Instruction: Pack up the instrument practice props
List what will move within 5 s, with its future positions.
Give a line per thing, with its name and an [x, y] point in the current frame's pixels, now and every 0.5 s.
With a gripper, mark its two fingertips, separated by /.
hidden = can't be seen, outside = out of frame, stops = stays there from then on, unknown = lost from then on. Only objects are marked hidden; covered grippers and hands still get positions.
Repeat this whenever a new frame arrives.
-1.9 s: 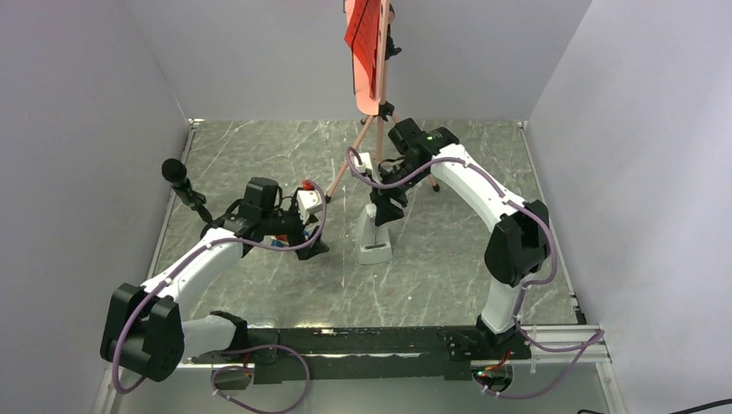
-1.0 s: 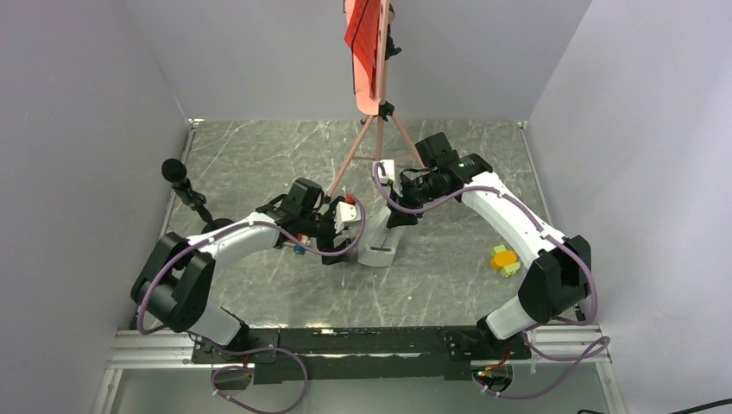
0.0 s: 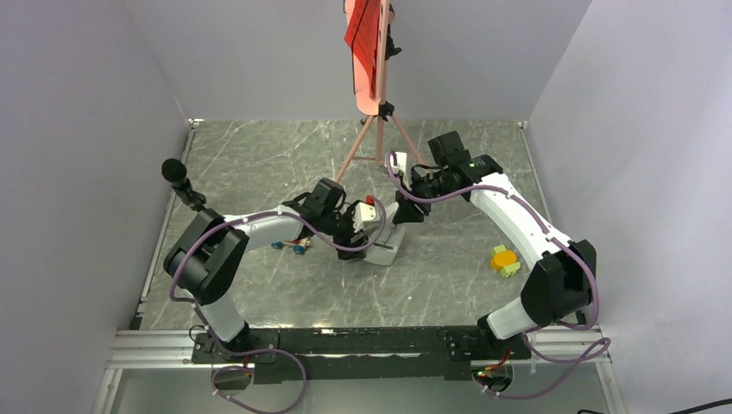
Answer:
white metronome: [387, 237] [388, 237] [409, 240] [443, 227] [475, 225] [507, 224] [525, 221] [525, 221] hidden hidden [525, 221]
pink music stand: [374, 87] [374, 87] [374, 87] [374, 87] [374, 87] [374, 87] [374, 87] [374, 87] [376, 88] [394, 92] [400, 95]
red music sheet: [363, 41] [363, 41] [363, 41] [363, 41] [363, 41] [363, 41] [363, 41] [363, 41] [366, 43] [393, 57] [403, 63]
red music sheet: [364, 21] [364, 21] [364, 21] [364, 21] [364, 21] [364, 21] [364, 21] [364, 21] [364, 21] [348, 25] [346, 26]
robot's left gripper: [363, 233]/[366, 256] [364, 239]/[366, 254] [358, 226]/[363, 252] [352, 227]/[358, 253] [352, 229]/[358, 254] [346, 224]/[356, 250] [333, 181]/[349, 204] [338, 158]/[351, 174] [345, 175]/[349, 180] [369, 221]/[372, 232] [330, 186]/[341, 210]
robot's right gripper: [394, 219]/[396, 207] [394, 218]/[396, 206] [409, 221]/[409, 208] [456, 212]/[456, 199] [512, 202]/[513, 189] [534, 210]/[535, 197] [518, 185]/[534, 155] [440, 161]/[460, 135] [396, 157]/[414, 136] [402, 157]/[421, 136] [412, 170]/[432, 149]

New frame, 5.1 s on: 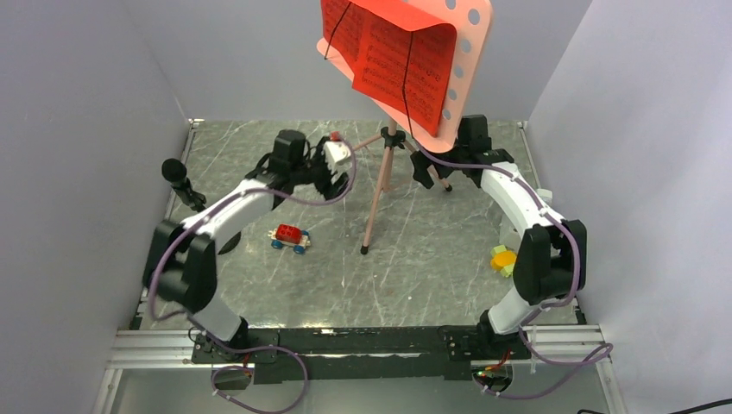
pink music stand: [400, 95] [401, 98] [401, 101] [402, 106] [401, 111] [387, 107] [373, 101] [376, 100] [396, 103] [396, 113] [396, 114]
red music sheet: [404, 63] [406, 68] [408, 72] [411, 85] [410, 98] [398, 96] [387, 91] [392, 90] [413, 94] [408, 109] [407, 109]
red music sheet: [348, 26] [342, 33] [335, 39] [329, 49] [322, 57] [306, 60] [292, 60] [295, 60] [317, 61] stops
robot's left gripper: [340, 164]/[351, 187] [356, 133]/[365, 150] [377, 144]/[380, 155] [357, 171]/[360, 180] [352, 187]/[352, 188] [344, 189]/[344, 189] [328, 189]/[328, 190] [334, 189]/[334, 189] [348, 189]/[348, 189] [328, 195]/[340, 218] [308, 192]/[318, 221]
robot's right gripper: [415, 177]/[436, 157] [428, 192]/[450, 176] [430, 180]/[451, 169] [424, 163]/[444, 152] [428, 184]/[446, 171] [401, 194]/[416, 179] [389, 171]/[405, 157] [414, 173]/[433, 161] [454, 167]/[478, 155] [489, 185]/[523, 173] [519, 170]/[574, 150]

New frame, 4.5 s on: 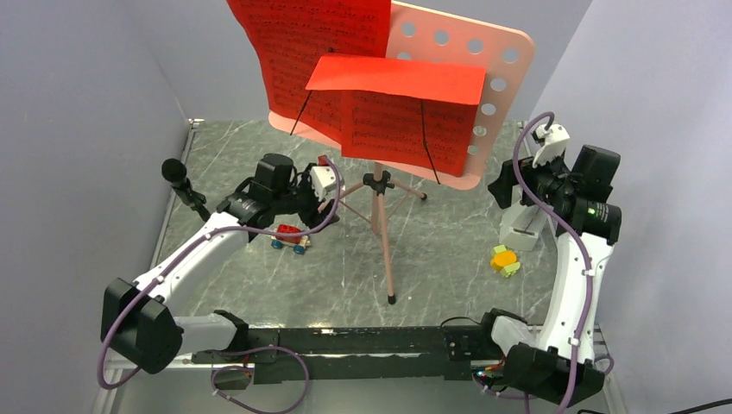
red music sheet: [407, 110] [407, 109] [407, 108] [407, 108] [407, 108] [405, 105] [402, 101] [395, 92] [383, 52] [338, 23] [285, 12]
robot's left gripper: [327, 196]/[339, 219] [306, 187]/[318, 216] [245, 87]/[278, 135] [298, 33]/[326, 85] [339, 45]/[353, 76] [350, 52]/[351, 53] [355, 39]/[355, 39] [350, 20]/[350, 20] outside outside outside
robot's right gripper: [490, 186]/[524, 176] [520, 171]/[578, 149] [465, 210]/[498, 166] [471, 199]/[499, 148] [486, 164]/[512, 126] [456, 144]/[472, 105] [414, 150]/[438, 109] [397, 168]/[416, 124] [404, 177]/[422, 130] [405, 184]/[423, 136] [413, 192]/[433, 142]

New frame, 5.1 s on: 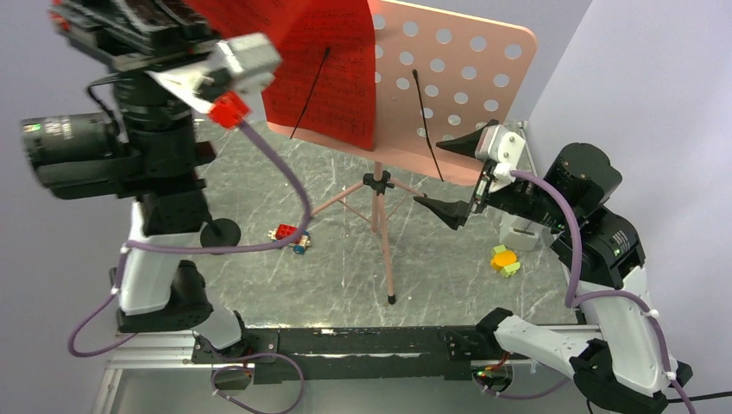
red music sheet: [240, 11] [72, 75] [151, 60] [219, 52] [228, 74] [236, 106] [245, 124] [253, 142] stops
red music sheet: [313, 71] [312, 83] [314, 78] [316, 75] [316, 83] stops
robot's left gripper: outside outside outside outside [185, 64]/[185, 64] [190, 80]/[190, 80] [211, 111]/[211, 111] [221, 126]/[221, 126] [213, 122]/[213, 122] [223, 130]/[223, 130] [227, 123]/[227, 123]
robot's right gripper: [415, 195]/[436, 145] [418, 198]/[439, 147] [433, 190]/[458, 136] [450, 183]/[482, 132] [455, 175]/[490, 126] [455, 167]/[492, 121] [455, 156]/[493, 111] [463, 206]/[493, 156] [460, 242]/[487, 201] [450, 232]/[477, 193] [448, 229]/[476, 191]

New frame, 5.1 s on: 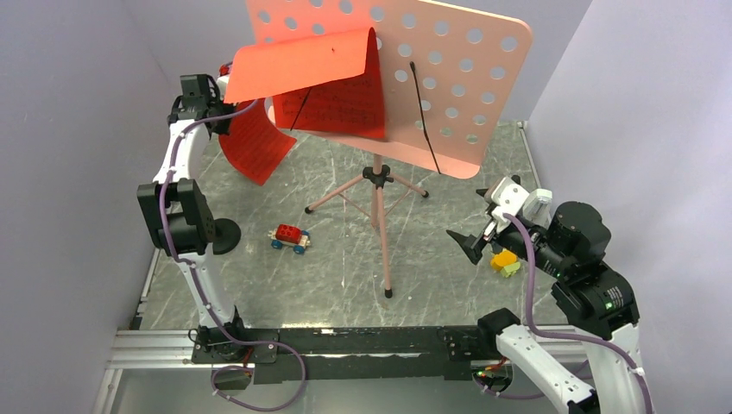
red music sheet: [255, 143] [256, 158] [261, 161] [260, 162] [259, 159] [256, 165] [254, 172] stops
robot's left gripper: [229, 124]/[229, 124] [238, 149]/[238, 149] [244, 158]/[244, 158] [231, 146]/[231, 146] [232, 151]/[232, 151] [230, 151]/[230, 151] [234, 146]/[234, 146] [236, 142]/[236, 142] [229, 139]/[241, 148] [227, 150]/[248, 164] [266, 166]/[286, 185]
robot's right gripper: [447, 228]/[475, 191] [444, 228]/[471, 192] [436, 224]/[461, 188] [439, 227]/[464, 191] [438, 228]/[463, 192] [438, 227]/[462, 192] [440, 225]/[466, 190] [441, 223]/[468, 188] [443, 221]/[470, 186] [453, 229]/[481, 192] [446, 246]/[468, 210]

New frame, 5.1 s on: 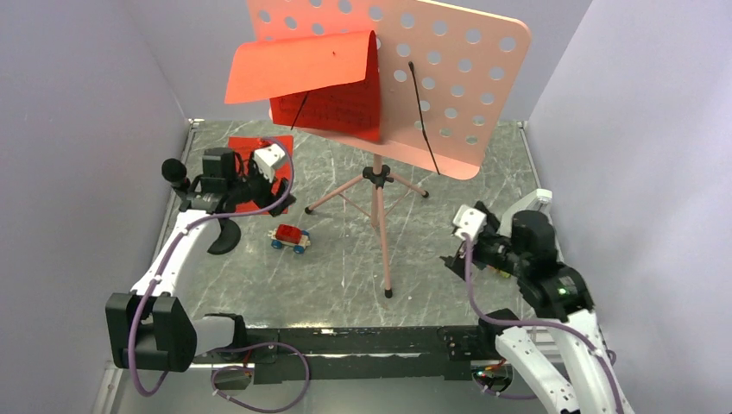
pink music stand: [389, 104] [389, 104] [389, 104] [411, 84] stops
red music sheet: [313, 82] [313, 82] [313, 82] [349, 62] [350, 62] [350, 62] [350, 62] [350, 61] [349, 58] [328, 41] [245, 21]
robot's left gripper: [277, 181]/[295, 198] [285, 197]/[302, 211] [289, 200]/[307, 214] [289, 198]/[307, 212] [240, 124]/[272, 148] [221, 56]/[257, 87] [280, 58]/[301, 84] [286, 62]/[286, 62] [277, 48]/[277, 48] outside outside
robot's right gripper: [441, 255]/[459, 221] [394, 262]/[404, 229] [369, 220]/[392, 203] [392, 197]/[418, 185] [415, 224]/[439, 198] [393, 193]/[411, 146] [320, 157]/[345, 117] [306, 133]/[336, 99] [304, 132]/[331, 96] [307, 137]/[331, 92] [329, 163]/[351, 115]

